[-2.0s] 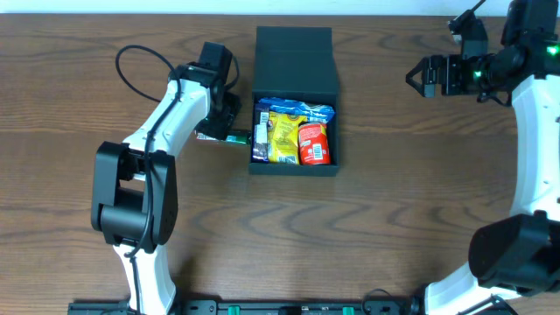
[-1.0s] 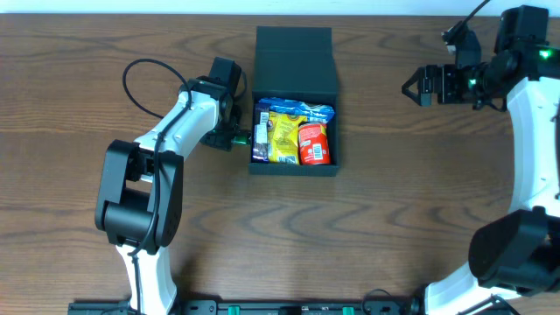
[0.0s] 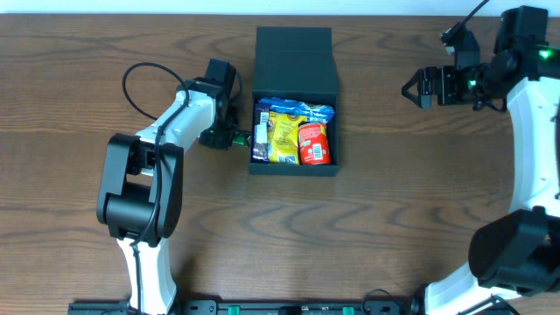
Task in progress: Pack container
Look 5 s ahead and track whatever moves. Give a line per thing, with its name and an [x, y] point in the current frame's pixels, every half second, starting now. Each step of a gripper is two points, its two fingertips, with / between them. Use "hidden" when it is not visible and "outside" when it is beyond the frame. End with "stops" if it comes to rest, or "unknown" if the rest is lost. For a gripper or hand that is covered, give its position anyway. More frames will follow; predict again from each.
green snack bar: [223, 137] [220, 115] [248, 79] [283, 117] [282, 127] [277, 133] stops
robot's left gripper: [225, 140]/[228, 133] [208, 115]/[212, 109] [263, 83]/[271, 83] [283, 116]/[291, 118] [283, 125]/[291, 127] [278, 135]/[286, 135] [276, 141]/[284, 141] [272, 130]/[294, 132] [280, 121]/[281, 121] [277, 130]/[278, 130] [276, 133]/[277, 133]

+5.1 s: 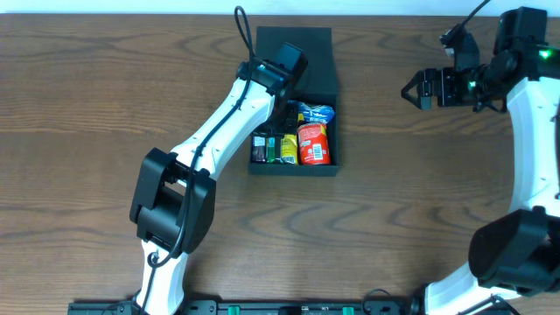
green snack bar: [273, 134] [273, 134] [273, 134] [273, 134] [273, 134] [272, 134] [271, 132] [263, 126] [262, 125] [262, 125] hidden
dark green box with hinged lid: [294, 101] [294, 101] [294, 101] [294, 101] [293, 101] [293, 101] [292, 99] [291, 89] [290, 96] [288, 111] [279, 139]
robot's left gripper: [277, 133]/[278, 133] [272, 110]/[273, 110] [212, 74]/[213, 74] [232, 64]/[232, 64] [247, 69]/[247, 69] [251, 75]/[251, 74] [253, 80]/[254, 79] [258, 44]/[258, 44] [269, 36]/[270, 36] [252, 55]/[252, 55] [224, 38]/[225, 38]
robot's right gripper: [403, 93]/[441, 91] [405, 89]/[441, 87] [415, 87]/[417, 87] [377, 80]/[377, 80] [346, 82]/[346, 82] [335, 89]/[335, 89] [325, 85]/[325, 85] [321, 72]/[321, 72] [329, 49]/[329, 49] [321, 82]/[321, 82] [330, 83]/[330, 83]

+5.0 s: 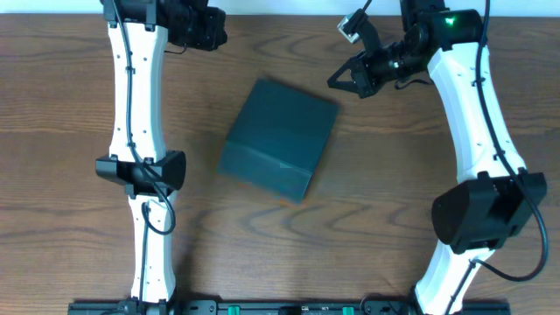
robot's left gripper: [224, 38]/[225, 38] [226, 41]/[227, 42] [234, 95]/[234, 95] [254, 127]/[254, 127] [251, 132]/[252, 133] [254, 138]/[255, 139] [256, 142]/[257, 142] [257, 139]/[257, 139] [284, 128]/[284, 128] [283, 142]/[284, 142] [282, 145]/[283, 146]
robot's right gripper: [330, 83]/[330, 83] [359, 89]/[359, 89] [341, 156]/[341, 156] [328, 171]/[328, 171] [324, 146]/[324, 146] [330, 127]/[330, 127] [325, 108]/[325, 108] [353, 138]/[353, 138] [328, 187]/[328, 187] [308, 199]/[308, 199] [297, 179]/[297, 179]

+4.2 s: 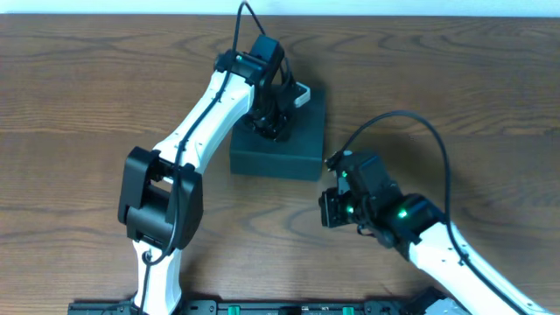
robot's left gripper: [286, 139]/[287, 139] [283, 144]/[283, 145] [283, 145]/[283, 146] [278, 149]/[279, 149] [231, 166]/[231, 167] [196, 231]/[236, 240] [196, 233]/[236, 239] [156, 197]/[201, 200] [152, 205]/[195, 207] [149, 202]/[192, 204] [149, 202]/[192, 204]
robot's right gripper: [320, 203]/[320, 203] [296, 193]/[296, 193] [295, 170]/[295, 170] [313, 179]/[313, 179] [367, 216]/[367, 216] [345, 236]/[387, 226] stops

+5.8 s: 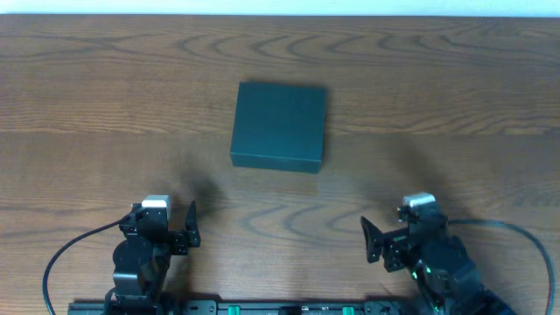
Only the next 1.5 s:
robot's right gripper: [362, 219]/[408, 207] [362, 232]/[403, 220] [358, 235]/[399, 222] [358, 235]/[399, 222]

